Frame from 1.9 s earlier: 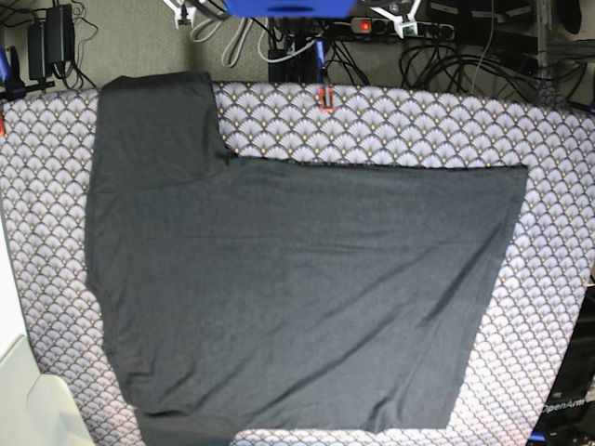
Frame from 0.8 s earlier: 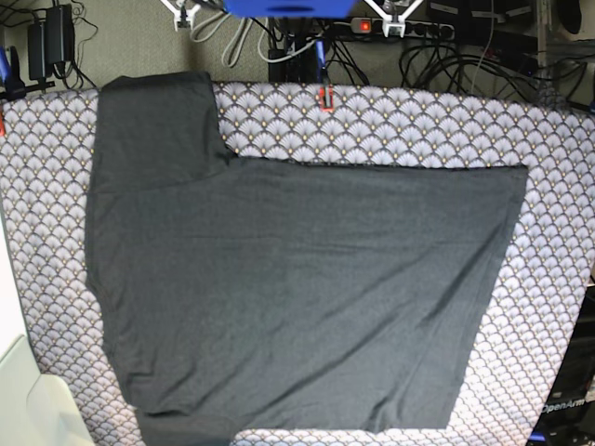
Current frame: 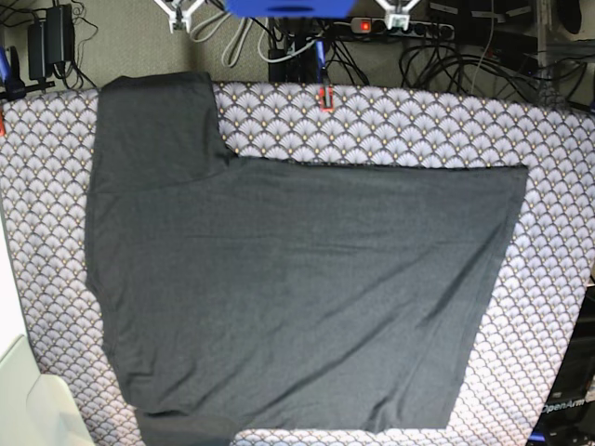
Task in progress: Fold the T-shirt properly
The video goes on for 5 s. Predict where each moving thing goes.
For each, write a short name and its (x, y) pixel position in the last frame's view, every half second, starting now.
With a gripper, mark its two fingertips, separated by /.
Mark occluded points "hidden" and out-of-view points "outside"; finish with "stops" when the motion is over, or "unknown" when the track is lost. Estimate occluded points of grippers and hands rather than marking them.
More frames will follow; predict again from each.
robot's left gripper: outside (428, 33)/(427, 33) (464, 75)/(463, 75) (476, 108)/(444, 110) (488, 140)/(456, 143) (511, 149)/(480, 153) (511, 149)/(480, 154) (537, 163)/(508, 171) (545, 176)/(521, 186) (534, 173)/(511, 185) (528, 179)/(507, 191)
robot's right gripper: outside (168, 2)/(166, 2) (103, 50)/(101, 50) (118, 110)/(101, 107) (114, 142)/(93, 139) (115, 124)/(95, 120) (125, 112)/(116, 112) (125, 119)/(123, 119) stops

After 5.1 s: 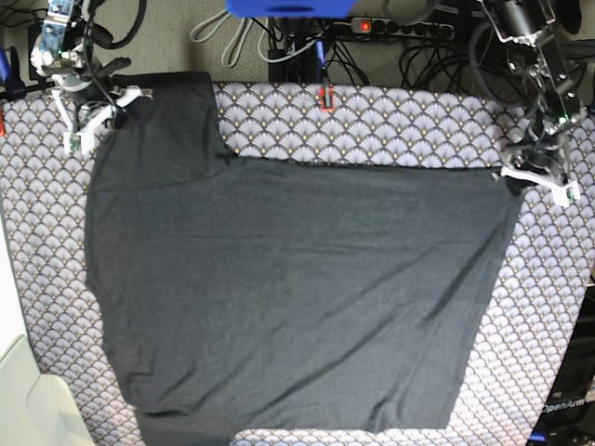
dark grey T-shirt: (284, 278) (284, 277) (279, 257) (277, 250) (272, 257) (278, 294) (281, 298) stops
robot's left gripper: (524, 180)/(512, 187) (511, 169)/(510, 169) (531, 153)/(529, 154) (529, 134)/(528, 134) (536, 185)/(534, 185) (525, 239)/(524, 240) (513, 263)/(512, 264) (516, 270)/(514, 270) (523, 266)/(506, 272) (517, 221)/(499, 226) (514, 210)/(497, 215)
robot's right gripper: (123, 119)/(121, 119) (119, 123)/(117, 123) (60, 119)/(58, 119) (63, 95)/(62, 95) (64, 157)/(62, 157) (58, 225)/(56, 226) (70, 262)/(68, 262) (91, 267)/(90, 267) (100, 270)/(91, 273) (100, 244)/(77, 250) (99, 233)/(72, 241)

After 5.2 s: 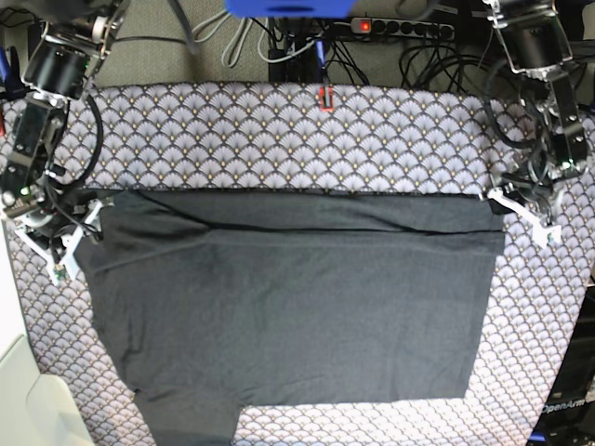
dark grey T-shirt: (281, 299) (281, 299) (281, 299) (281, 299) (281, 299) (281, 299) (281, 287) (281, 255) (280, 236) (279, 233) (278, 243)
robot's left gripper: (513, 206)/(496, 210) (506, 211)/(491, 216) (499, 211)/(497, 212) (500, 211)/(498, 212) (500, 211)/(498, 212) (500, 211)/(498, 212) (517, 197)/(515, 198) (529, 166)/(527, 166) (525, 133)/(522, 133) (525, 132)/(523, 132) (524, 127)/(522, 127)
robot's right gripper: (99, 233)/(72, 241) (104, 226)/(76, 234) (83, 207)/(56, 212) (100, 191)/(74, 195) (99, 193)/(74, 196) (87, 195)/(84, 195) (78, 178)/(75, 179) (77, 141)/(74, 142) (78, 123)/(75, 124) (63, 117)/(60, 118) (63, 118)/(60, 119)

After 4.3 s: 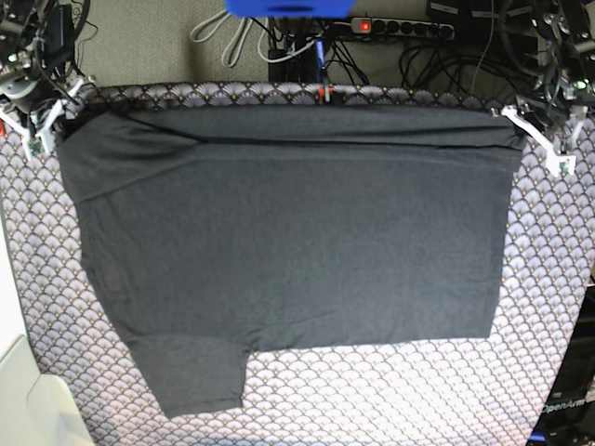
dark grey T-shirt: (279, 230) (278, 239) (277, 249) (278, 231) (281, 244) (278, 231) (277, 228) stops
robot's left gripper: (526, 132)/(523, 132) (525, 132)/(522, 132) (525, 163)/(523, 164) (527, 153)/(524, 153) (528, 153)/(525, 153) (530, 141)/(527, 141) (517, 133)/(515, 133) (530, 125)/(499, 121) (537, 127)/(506, 122) (584, 167)/(554, 169) (551, 275)/(520, 277)
robot's right gripper: (62, 123)/(59, 124) (63, 117)/(60, 118) (55, 162)/(51, 163) (55, 141)/(52, 143) (56, 164)/(53, 165) (63, 131)/(60, 133) (69, 112)/(66, 113) (70, 110)/(66, 112) (75, 105)/(55, 116) (27, 149)/(1, 159) (69, 258)/(45, 266)

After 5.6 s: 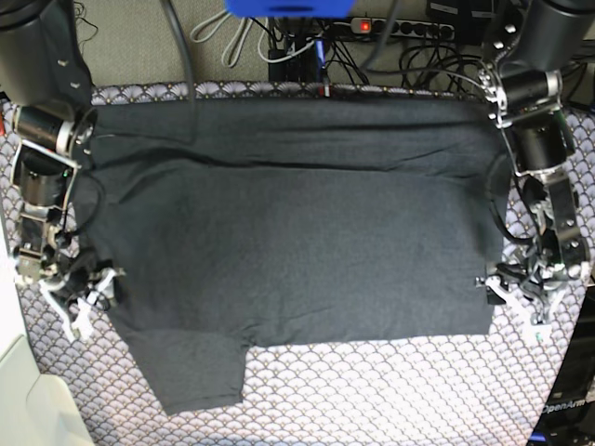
robot's left gripper: (524, 296)/(493, 298) (525, 283)/(494, 285) (520, 262)/(489, 264) (518, 251)/(488, 252) (520, 252)/(490, 253) (517, 284)/(488, 288) (514, 283)/(487, 291) (500, 287)/(473, 295) (489, 285)/(487, 286) (496, 289)/(494, 290) (505, 265)/(504, 266)
robot's right gripper: (120, 294)/(98, 299) (111, 290)/(88, 294) (107, 288)/(84, 291) (102, 281)/(79, 283) (110, 274)/(87, 275) (102, 275)/(100, 275) (102, 275)/(99, 275) (102, 274)/(100, 275) (102, 275)/(100, 275) (92, 286)/(89, 287) (85, 264)/(82, 264)

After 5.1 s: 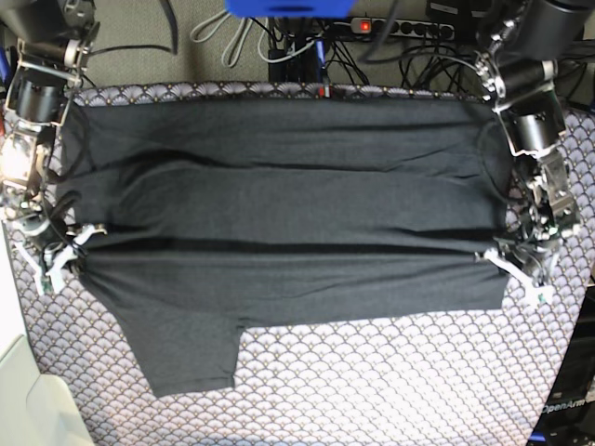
dark grey T-shirt: (276, 218) (274, 213) (272, 200) (270, 184) (268, 178) (267, 173) (266, 167) (267, 163) (267, 161) stops
robot's left gripper: (508, 271)/(506, 271) (509, 269)/(507, 269) (513, 255)/(511, 255) (529, 230)/(527, 231) (518, 202)/(516, 203) (523, 193)/(521, 193) (529, 199)/(527, 199) (525, 186)/(523, 186) (520, 163)/(518, 163) (521, 141)/(509, 141) (515, 131)/(502, 129)
robot's right gripper: (84, 267)/(82, 268) (81, 257)/(78, 257) (65, 247)/(63, 247) (50, 217)/(48, 217) (51, 189)/(48, 190) (54, 167)/(51, 167) (38, 166)/(35, 166) (49, 148)/(46, 148) (50, 139)/(48, 139) (52, 124)/(48, 125) (54, 125)/(40, 127)

